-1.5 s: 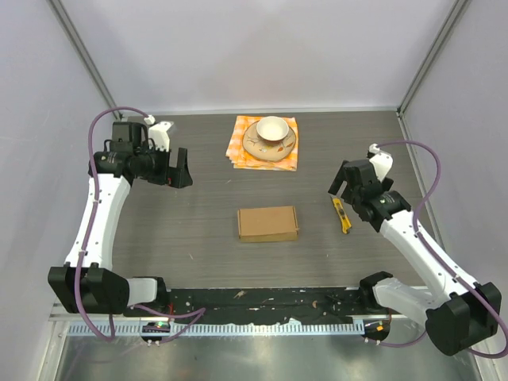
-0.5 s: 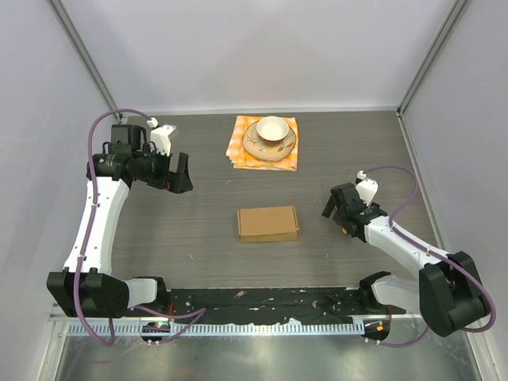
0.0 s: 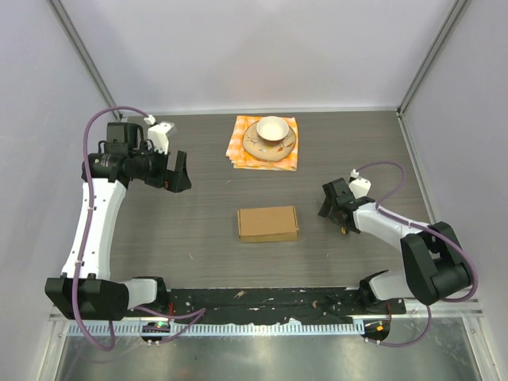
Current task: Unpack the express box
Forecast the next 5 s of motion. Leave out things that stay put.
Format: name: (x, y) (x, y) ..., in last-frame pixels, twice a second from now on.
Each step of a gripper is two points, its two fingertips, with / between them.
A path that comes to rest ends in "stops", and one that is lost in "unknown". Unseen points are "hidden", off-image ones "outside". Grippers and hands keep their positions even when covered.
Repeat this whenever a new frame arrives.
yellow utility knife: (341, 215) (336, 216) (331, 217) (281, 192) (245, 223) (241, 222) (240, 218) (242, 215) (243, 198) (230, 146) (230, 143)
robot's left gripper: (166, 177)/(191, 185) (165, 176)/(190, 185) (163, 176)/(188, 185) (177, 176)/(196, 195) (199, 177)/(206, 197) (222, 194)/(222, 216) (228, 206)/(227, 225) (231, 219)/(231, 220) (231, 201)/(231, 202) (215, 150)/(215, 151) (215, 148)/(215, 148)
robot's right gripper: (329, 214)/(353, 225) (328, 213)/(344, 222) (328, 216)/(334, 219) (282, 201)/(288, 199) (258, 236)/(262, 228) (253, 231)/(255, 223) (249, 225)/(251, 216) (251, 223)/(252, 215) (252, 215)/(261, 190) (259, 182)/(279, 161) (235, 171)/(240, 158)

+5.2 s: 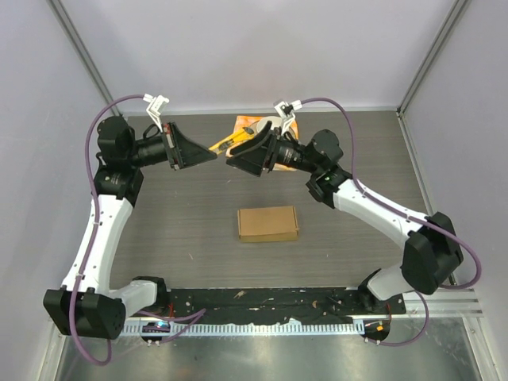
yellow utility knife: (229, 141) (230, 146) (231, 149) (230, 150) (240, 153) (278, 156) (290, 168) (288, 177) (280, 185) (277, 191) hidden
robot's left gripper: (216, 154)/(216, 154) (218, 162)/(218, 162) (218, 162)/(218, 162) (218, 163)/(218, 164) (217, 166)/(219, 174) (225, 199)/(240, 223) (242, 213)/(245, 243) (245, 216)/(246, 245) (245, 214)/(246, 242) (249, 215)/(248, 243) (256, 224)/(255, 230)
robot's right gripper: (228, 161)/(231, 151) (227, 150)/(226, 142) (222, 158)/(222, 152) (221, 157)/(220, 156) (232, 157)/(232, 155) (275, 157)/(278, 155) (286, 170)/(290, 169) (283, 174)/(287, 173) (275, 185)/(278, 184) (270, 192)/(274, 191) (269, 196)/(272, 196)

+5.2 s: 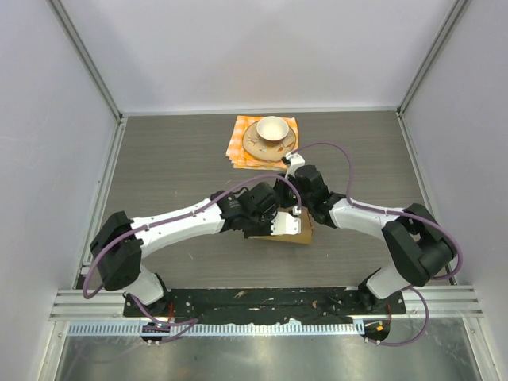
brown cardboard box: (281, 226) (270, 239) (267, 243) (267, 242) (267, 244) stops
yellow utility knife: hidden (291, 174) (294, 173) (296, 177) (298, 180) (299, 179) (299, 179) (298, 175) (302, 171) (321, 165) (329, 164)
robot's left gripper: (261, 228)/(261, 230) (249, 234)/(249, 236) (247, 242)/(247, 243) (245, 235)/(247, 241) (243, 220)/(248, 236) (234, 226)/(242, 248) (242, 232)/(248, 255) (242, 238)/(245, 263) (252, 225)/(256, 251) (259, 236)/(261, 261) (263, 237)/(266, 262)
robot's right gripper: (268, 196)/(271, 196) (272, 185)/(276, 184) (291, 166)/(295, 165) (294, 177)/(297, 176) (294, 180)/(298, 180) (296, 180)/(299, 179) (296, 179)/(299, 178) (295, 176)/(298, 175) (297, 173)/(300, 172) (319, 164)/(323, 164) (325, 165)/(329, 165)

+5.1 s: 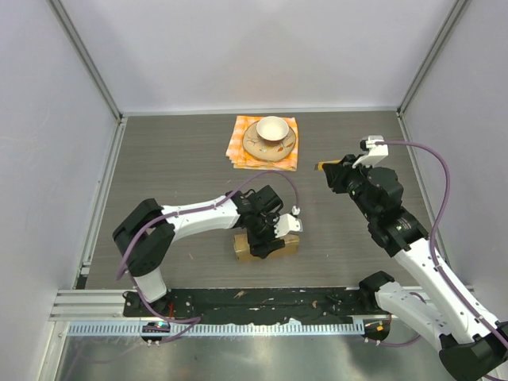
brown cardboard box: (267, 247) (250, 227) (227, 199) (230, 196) (243, 200) (232, 206) hidden hidden hidden hidden hidden
yellow utility knife: (331, 164) (327, 162) (322, 159) (319, 166) (305, 168) (289, 176) (285, 179) (285, 180) (282, 185) (281, 193) (280, 203)
robot's left gripper: (263, 242)/(265, 257) (260, 238)/(261, 247) (223, 184)/(226, 194) (231, 189)/(236, 198) (242, 197)/(247, 207) (236, 202)/(241, 212) (236, 203)/(241, 212) (236, 203)/(242, 213) (232, 202)/(238, 212) (232, 205)/(237, 215) (232, 208)/(237, 218)
robot's right gripper: (326, 165)/(330, 165) (327, 166)/(331, 166) (313, 160)/(317, 159) (311, 169)/(314, 166) (299, 168)/(302, 166) (280, 180)/(283, 178) (279, 182)/(281, 180) (278, 183)/(281, 181) (273, 189)/(277, 186) (275, 196)/(278, 194) (274, 204)/(277, 202)

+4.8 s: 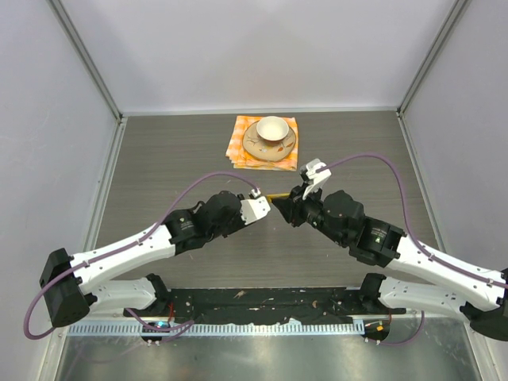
brown cardboard box: hidden hidden hidden (236, 203) (239, 209) (242, 211) stops
yellow utility knife: (280, 197) (280, 218) (283, 228) (268, 239) (243, 252) (233, 243) (232, 242) (233, 241) (235, 238) stops
robot's left gripper: (232, 207)/(237, 217) (231, 209)/(236, 219) (225, 199)/(231, 207) (232, 197)/(239, 204) (234, 209)/(242, 215) (239, 213)/(247, 219) stops
robot's right gripper: (274, 201)/(277, 199) (276, 211)/(280, 209) (278, 231)/(281, 229) (260, 244)/(262, 240) (233, 252)/(235, 247) (224, 240)/(226, 235) (222, 239)/(224, 234) (225, 241)/(227, 236) (224, 236)/(227, 231) stops

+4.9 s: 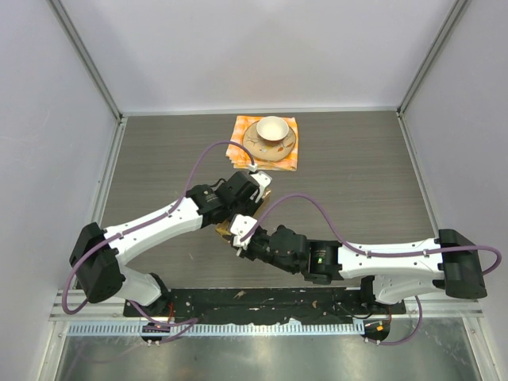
robot's right gripper: (224, 235)/(226, 231) (223, 237)/(225, 232) (223, 236)/(225, 232) (225, 236)/(227, 232) (226, 234)/(228, 229) (224, 237)/(226, 232) (224, 237)/(226, 232) (224, 237)/(226, 233) (229, 239)/(232, 234) stops

